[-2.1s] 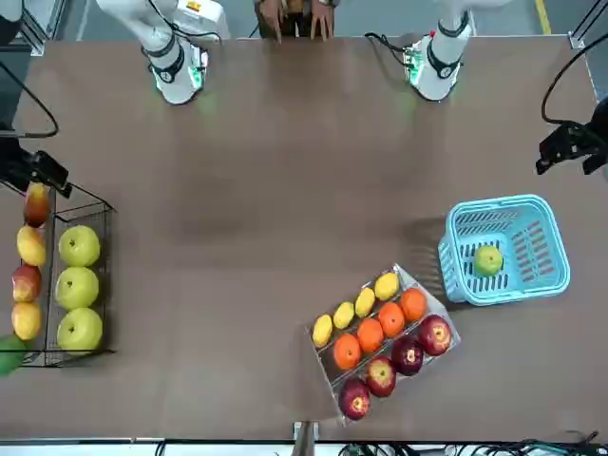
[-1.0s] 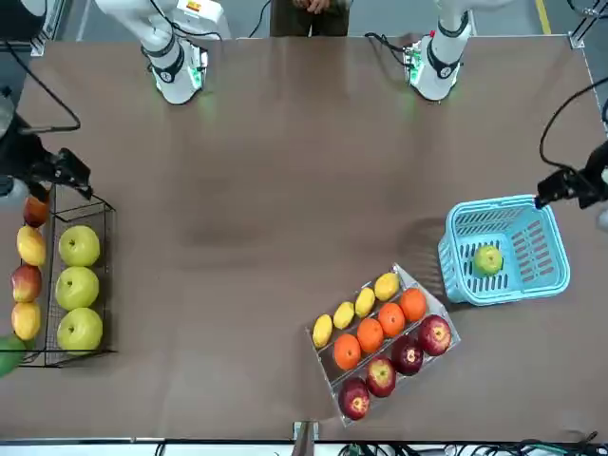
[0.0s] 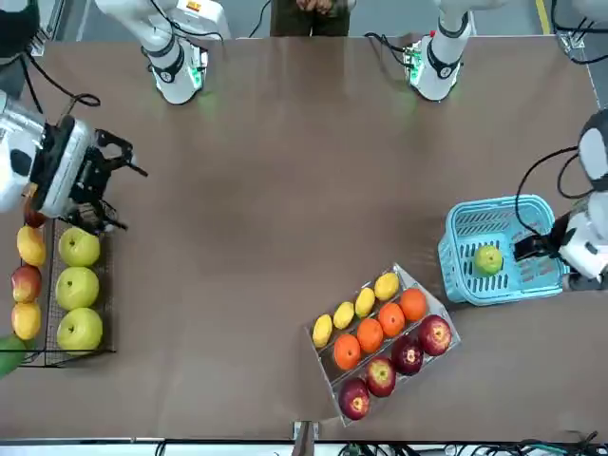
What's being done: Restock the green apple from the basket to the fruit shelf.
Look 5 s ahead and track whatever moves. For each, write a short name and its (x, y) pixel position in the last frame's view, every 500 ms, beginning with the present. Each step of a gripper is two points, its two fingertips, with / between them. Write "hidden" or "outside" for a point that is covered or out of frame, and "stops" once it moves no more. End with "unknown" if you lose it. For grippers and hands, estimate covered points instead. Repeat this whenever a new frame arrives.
green apple: (488, 260) (488, 260) (488, 260) (488, 260) (488, 260) (487, 261) (485, 261) (484, 254) (481, 243) (478, 231) (409, 247)
left gripper: (146, 175)/(126, 228) (161, 188)/(150, 243) (183, 197)/(175, 248) (217, 181)/(214, 234) (221, 177)/(219, 226) (228, 181)/(227, 231) (232, 184)/(231, 232) (236, 181)/(236, 229) (240, 174)/(242, 223) (245, 168)/(249, 217) (255, 162)/(257, 209)
right gripper: (517, 259)/(545, 255) (500, 256)/(524, 253) (491, 258)/(514, 255) (483, 256)/(505, 253) (478, 259)/(502, 256) (475, 264)/(499, 259) (473, 265)/(497, 260) (473, 259)/(494, 252) (473, 248)/(489, 237) (473, 237)/(484, 223) (404, 253)/(415, 239)

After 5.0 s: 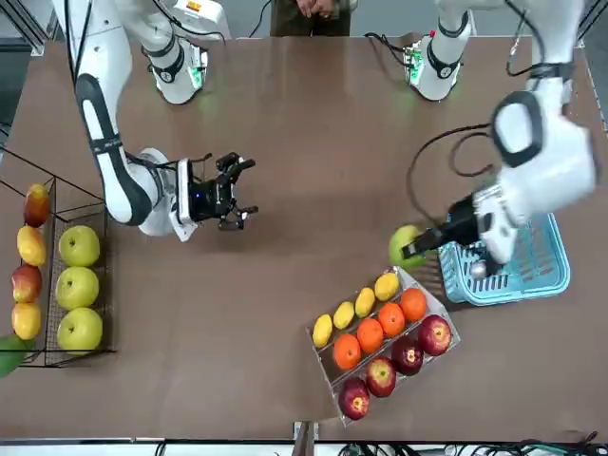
green apple: (409, 247) (333, 229) (289, 199) (277, 190) (272, 191) (262, 192) (216, 218) (164, 243) (137, 243) (93, 228) (33, 200)
left gripper: (255, 162)/(257, 209) (257, 176)/(257, 220) (270, 175)/(271, 219) (272, 172)/(275, 215) (273, 170)/(275, 211) (264, 171)/(267, 212) (218, 197)/(220, 240) (173, 220)/(166, 266) (152, 224)/(135, 265) (112, 212)/(82, 246) (57, 187)/(17, 217)
right gripper: (404, 253)/(415, 239) (326, 236)/(336, 221) (281, 204)/(293, 191) (269, 196)/(280, 182) (264, 198)/(274, 183) (274, 201)/(283, 180) (330, 213)/(342, 197) (421, 232)/(443, 216) (473, 207)/(509, 203) (504, 188)/(545, 189) (516, 184)/(560, 184)

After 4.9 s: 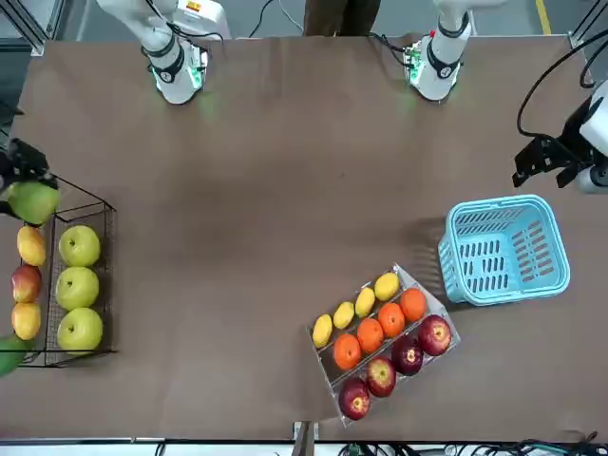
left gripper: (57, 187)/(17, 217) outside outside outside outside outside outside (29, 239)/(0, 242) (54, 217)/(17, 218) (75, 190)/(30, 192) (56, 166)/(7, 175)

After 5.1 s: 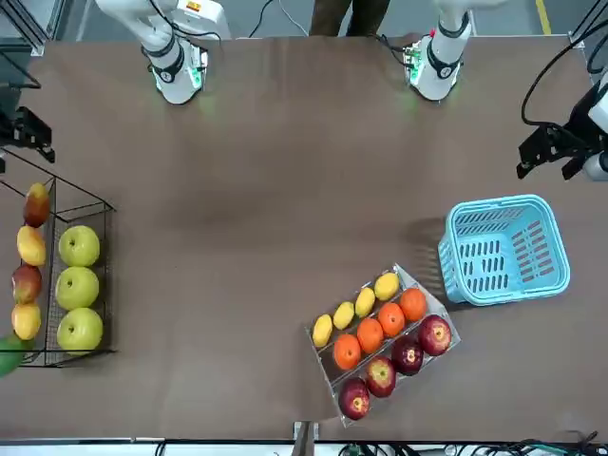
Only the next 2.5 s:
left gripper: (52, 162)/(3, 172) (48, 157)/(0, 163) (50, 168)/(3, 168) (56, 175)/(9, 175) (62, 181)/(15, 182) (67, 188)/(21, 189)

